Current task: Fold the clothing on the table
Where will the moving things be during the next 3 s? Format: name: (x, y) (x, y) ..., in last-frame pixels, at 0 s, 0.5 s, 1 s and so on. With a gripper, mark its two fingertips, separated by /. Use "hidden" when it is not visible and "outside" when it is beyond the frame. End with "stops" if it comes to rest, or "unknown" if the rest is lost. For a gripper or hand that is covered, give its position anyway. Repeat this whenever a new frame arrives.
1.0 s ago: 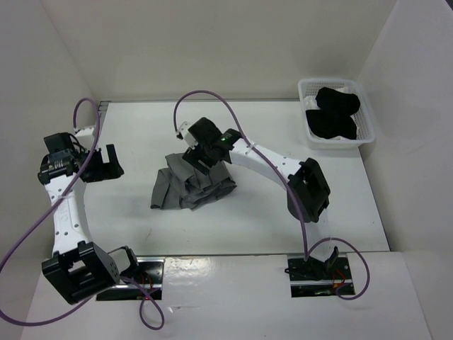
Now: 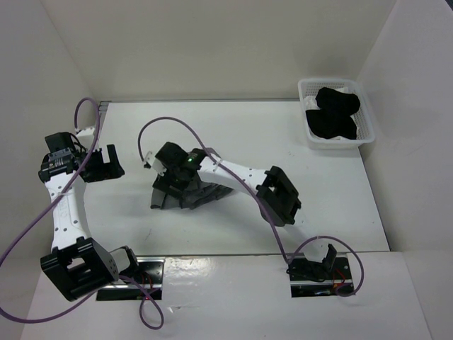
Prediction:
robot's left gripper: (100, 175)/(123, 172) (100, 175)/(123, 172) (101, 175)/(124, 171) (90, 173)/(115, 169) (89, 176)/(113, 172) (91, 173)/(114, 170) (91, 172)/(114, 169)
robot's right gripper: (174, 195)/(183, 176) (174, 205)/(182, 188) (185, 167)/(195, 145) (309, 162)/(332, 161) (340, 159)/(366, 163) stops

